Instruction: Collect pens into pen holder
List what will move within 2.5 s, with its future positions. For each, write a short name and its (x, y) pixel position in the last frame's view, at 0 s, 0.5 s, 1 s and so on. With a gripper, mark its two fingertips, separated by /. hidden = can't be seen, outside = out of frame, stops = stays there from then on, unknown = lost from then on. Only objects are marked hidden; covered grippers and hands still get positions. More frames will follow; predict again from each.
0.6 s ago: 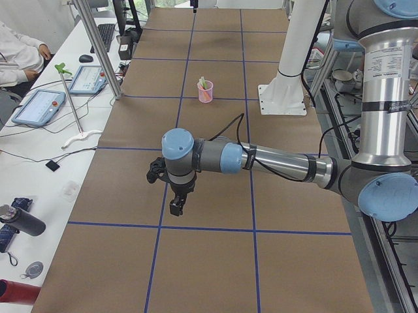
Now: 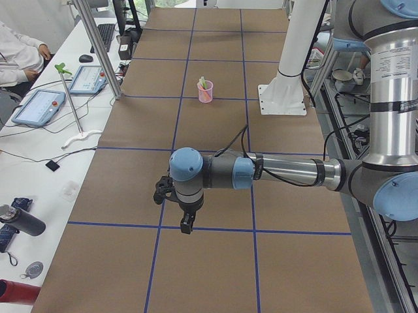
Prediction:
robot's left gripper: (191, 230)/(198, 207) (199, 234)/(204, 210) (201, 235)/(206, 211) (207, 231)/(212, 207) (211, 229)/(216, 205) (211, 229)/(216, 205)
robot's right gripper: (207, 5)/outside (213, 6)/(211, 0) (213, 4)/outside (213, 1)/outside stops

